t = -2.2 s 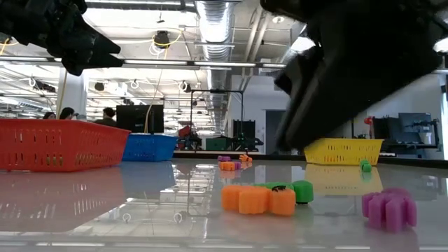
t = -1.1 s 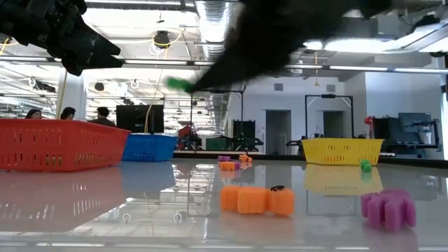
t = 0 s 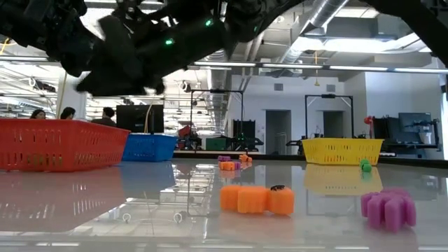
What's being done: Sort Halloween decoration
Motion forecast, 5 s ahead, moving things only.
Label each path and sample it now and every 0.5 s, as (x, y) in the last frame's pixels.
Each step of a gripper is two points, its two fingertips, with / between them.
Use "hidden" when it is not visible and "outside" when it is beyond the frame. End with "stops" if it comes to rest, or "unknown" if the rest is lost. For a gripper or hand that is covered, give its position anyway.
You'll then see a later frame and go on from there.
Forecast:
orange Halloween toy: (245, 158) (245, 158) (245, 158) (245, 158) (246, 157) (259, 146) (314, 122) hidden hidden hidden hidden
robot's right gripper: (76, 81)/(90, 87) (183, 74)/(188, 76) (221, 134)/(230, 134) (239, 154)/(248, 154) (240, 164)/(248, 163) (247, 137)/(248, 137) (308, 112)/(310, 112) (322, 127)/(330, 127) (306, 119)/(314, 123) (322, 106)/(328, 113) (362, 158)/(377, 155)

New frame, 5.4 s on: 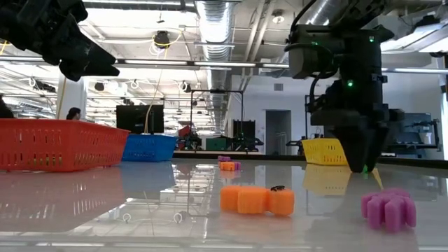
green Halloween toy: (365, 166) (367, 164) (367, 163) (367, 163) (368, 163) (369, 160) (293, 119) (151, 101) hidden hidden hidden
robot's right gripper: (357, 179)/(369, 175) (309, 144)/(309, 144) (308, 127)/(310, 126) (366, 144)/(374, 138) (357, 164)/(369, 160) (362, 165)/(365, 164) (305, 132)/(307, 133) (142, 83)/(145, 85) (61, 105)/(67, 107) (75, 80)/(96, 90) (148, 72)/(153, 90)

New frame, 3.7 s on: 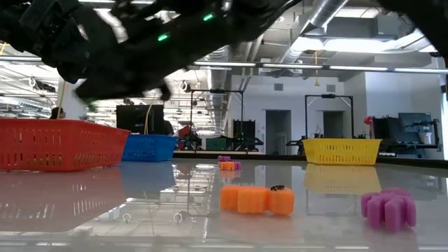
purple Halloween toy: (389, 209) (389, 209) (389, 209) (389, 209) (389, 209) (386, 208) (375, 206) (341, 185) (251, 135) (145, 90) hidden
robot's right gripper: (87, 93)/(92, 94) (68, 112)/(80, 115) (74, 43)/(91, 60) (205, 84)/(203, 100) (400, 22)/(338, 54) (447, 182)/(363, 172) (427, 245)/(358, 217) (375, 213)/(353, 206) (214, 118)/(211, 117) (146, 92)/(149, 92) (151, 93)/(155, 96)

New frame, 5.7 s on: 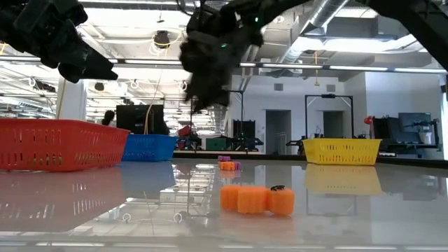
orange Halloween toy: (227, 166) (227, 166) (227, 166) (227, 166) (227, 166) (229, 166) (231, 166) (233, 166) (233, 152) (253, 121) (307, 111)
robot's left gripper: (117, 75)/(113, 66) (115, 81)/(111, 73) stops
robot's right gripper: (179, 99)/(186, 111) (181, 101)/(183, 108) (195, 119)/(194, 117) (213, 154)/(214, 150) (223, 169)/(223, 165) (222, 171)/(223, 166) (223, 170)/(223, 167) (223, 169)/(223, 166) (223, 161)/(223, 159) (237, 124)/(235, 124) (297, 113)/(297, 114)

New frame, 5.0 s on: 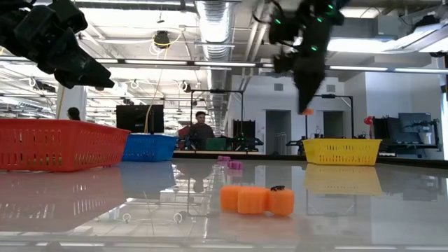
purple Halloween toy: (234, 165) (234, 165) (234, 165) (234, 165) (234, 165) (218, 157) (204, 157) (195, 162) hidden hidden hidden
robot's right gripper: (297, 113)/(297, 114) (313, 128)/(319, 128) (282, 115)/(290, 119) (229, 134)/(244, 142) (222, 164)/(239, 166) (230, 164)/(235, 165) (180, 106)/(180, 106) (179, 124)/(185, 125) (182, 163)/(198, 161) (197, 166)/(200, 165) (156, 102)/(158, 103)

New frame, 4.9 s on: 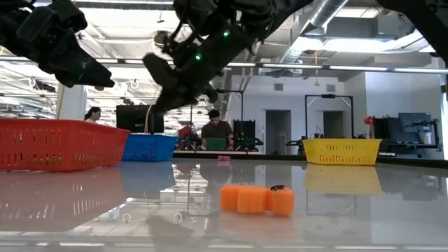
robot's right gripper: (159, 113)/(162, 113) (150, 97)/(155, 101) (154, 107)/(164, 113) (172, 128)/(180, 134) outside outside outside outside (63, 5)/(66, 9) (139, 63)/(140, 64) (153, 119)/(155, 120)

